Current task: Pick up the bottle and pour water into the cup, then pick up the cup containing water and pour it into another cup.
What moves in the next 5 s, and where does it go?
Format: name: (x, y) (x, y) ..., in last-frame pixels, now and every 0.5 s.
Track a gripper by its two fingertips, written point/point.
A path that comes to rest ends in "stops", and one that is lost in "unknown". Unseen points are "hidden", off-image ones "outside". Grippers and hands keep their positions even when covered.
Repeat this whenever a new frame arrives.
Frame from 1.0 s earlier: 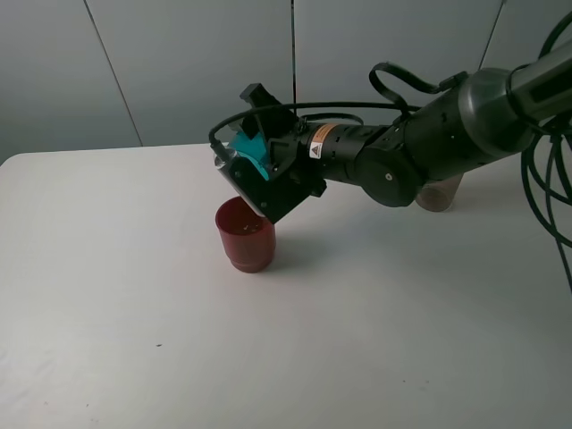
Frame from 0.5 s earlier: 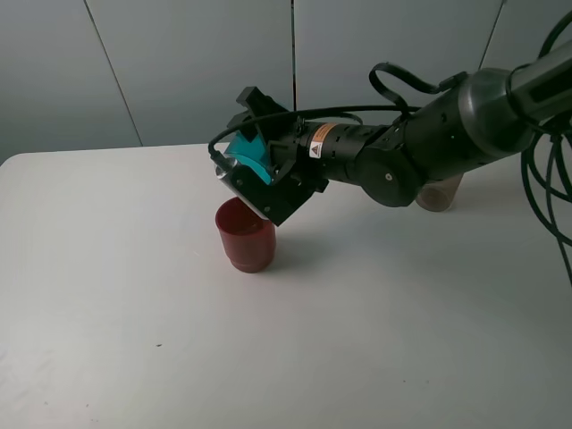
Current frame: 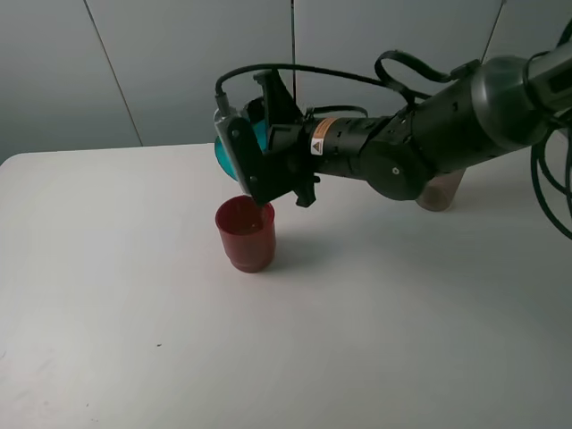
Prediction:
translucent teal cup: (249, 148) (307, 75) (366, 103) (363, 161) (347, 189) (343, 195) (343, 195) (344, 195) stops
black robot gripper: (252, 179)/(248, 110) (280, 104)/(321, 79) (329, 124)/(379, 106) (332, 183)/(375, 163) (322, 212)/(359, 192) (318, 217)/(356, 196) (322, 213)/(365, 189) (351, 191)/(388, 171) (380, 169)/(411, 152) (434, 168)/(460, 151) outside

